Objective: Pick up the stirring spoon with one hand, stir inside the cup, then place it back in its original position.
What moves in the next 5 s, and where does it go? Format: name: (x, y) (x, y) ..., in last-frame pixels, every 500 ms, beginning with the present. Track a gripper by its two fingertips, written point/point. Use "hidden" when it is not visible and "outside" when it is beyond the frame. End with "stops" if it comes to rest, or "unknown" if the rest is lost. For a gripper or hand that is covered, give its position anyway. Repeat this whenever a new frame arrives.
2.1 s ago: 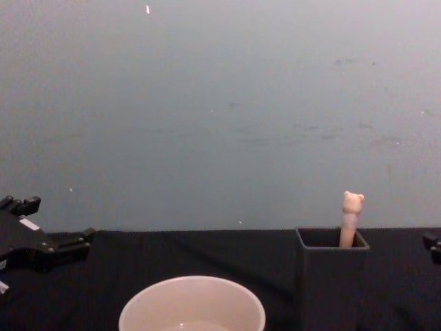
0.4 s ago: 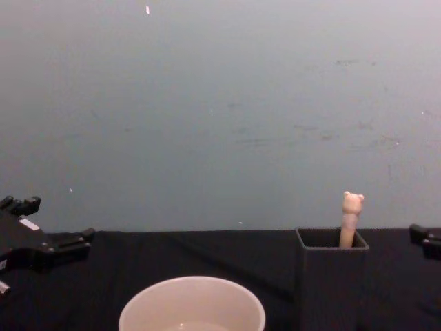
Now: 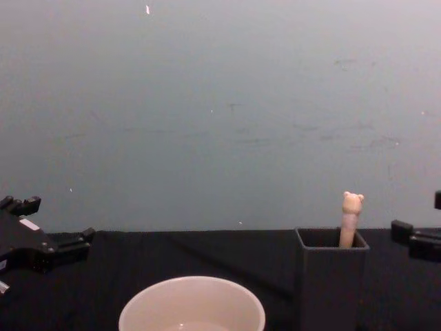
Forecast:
spoon with pink bear handle: (343, 261) (343, 261) (343, 261) (343, 261) (343, 261) (343, 261) (344, 260) (346, 260) (348, 259) (348, 257) (347, 240)
robot's right gripper: (395, 229)/(438, 199) (361, 227)/(400, 204) (350, 220)/(387, 203) (341, 219)/(377, 204) (338, 221)/(373, 207) (338, 221)/(373, 207) (341, 218)/(369, 207) (350, 215)/(363, 210) (354, 214)/(362, 211) (354, 215)/(361, 212) (354, 195)/(362, 193)

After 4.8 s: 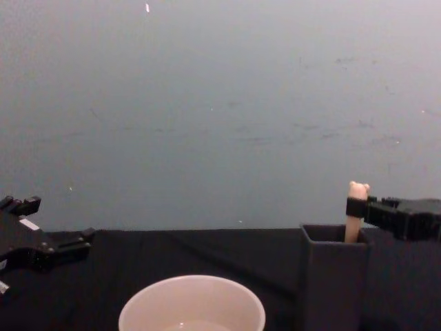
spoon with pink bear handle: (347, 252) (346, 222) (346, 191) (346, 163) (342, 142) (321, 138) (289, 155) (258, 185) (227, 215) (217, 249) (216, 257)
robot's right gripper: (353, 205)/(360, 203) (357, 174)/(364, 173) (356, 140)/(364, 139) (361, 106)/(368, 107) (360, 85)/(367, 86) (336, 85)/(343, 86) (298, 89)/(305, 90) (257, 113)/(265, 113) (230, 151)/(237, 149) (218, 191)/(226, 187) (217, 197)/(225, 193)

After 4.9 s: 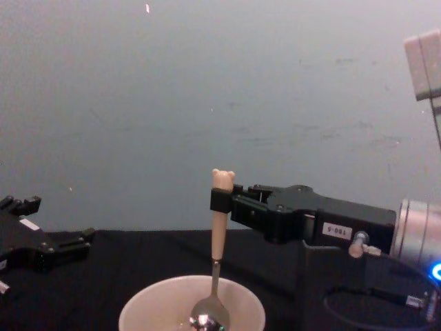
spoon with pink bear handle: (216, 258) (216, 256) (197, 268) (178, 279) (195, 273) (212, 270) (199, 292) (175, 293) (185, 276) (211, 282) (197, 294)
robot's right gripper: (217, 198)/(225, 193) (218, 196)/(225, 191) (213, 199)/(221, 194) (177, 220)/(185, 214) (175, 214)/(184, 209) (212, 216)/(220, 211) (204, 231)/(212, 225) (166, 239)/(174, 233) (183, 218)/(191, 214) (211, 222)/(219, 217) (188, 245)/(196, 239)

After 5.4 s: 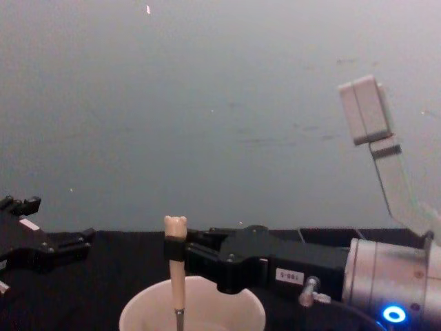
spoon with pink bear handle: (179, 304) (203, 289) (220, 285) (199, 296) (186, 279) (201, 272) (206, 289) (199, 283) (191, 269) (198, 247) (219, 213)
robot's right gripper: (171, 247)/(180, 240) (196, 234)/(204, 228) (214, 227)/(222, 222) (194, 234)/(202, 228) (174, 223)/(183, 217) (195, 214)/(204, 209) (203, 233)/(211, 226) (176, 223)/(184, 217) (183, 209)/(192, 204) (195, 187)/(204, 183) (219, 152)/(229, 149)

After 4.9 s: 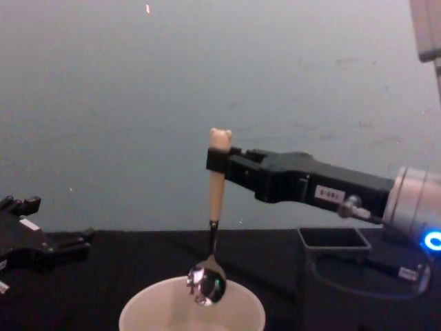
spoon with pink bear handle: (214, 218) (242, 194) (281, 161) (325, 150) (337, 167) (340, 191) (341, 216) (329, 242) (328, 255) (330, 256) (333, 258)
robot's right gripper: (215, 158)/(224, 155) (245, 133)/(254, 131) (290, 100)/(299, 100) (336, 89)/(345, 89) (366, 93)/(375, 93) (361, 124)/(370, 123) (345, 160)/(354, 159) (334, 190)/(342, 189) (331, 207)/(340, 205) (339, 208)/(348, 206) (345, 211)/(353, 210)

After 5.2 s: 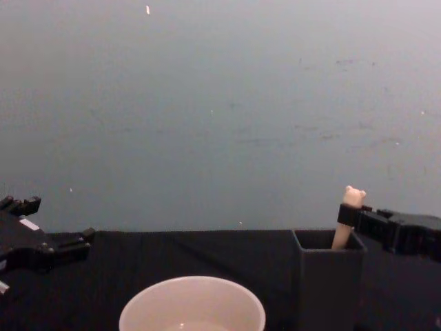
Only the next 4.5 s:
robot's right gripper: (346, 214)/(355, 213) (344, 218)/(353, 217) (344, 218)/(353, 217) (335, 218)/(357, 215) (327, 219)/(366, 215) (359, 142)/(406, 142) (405, 202)/outside (401, 256)/outside stops

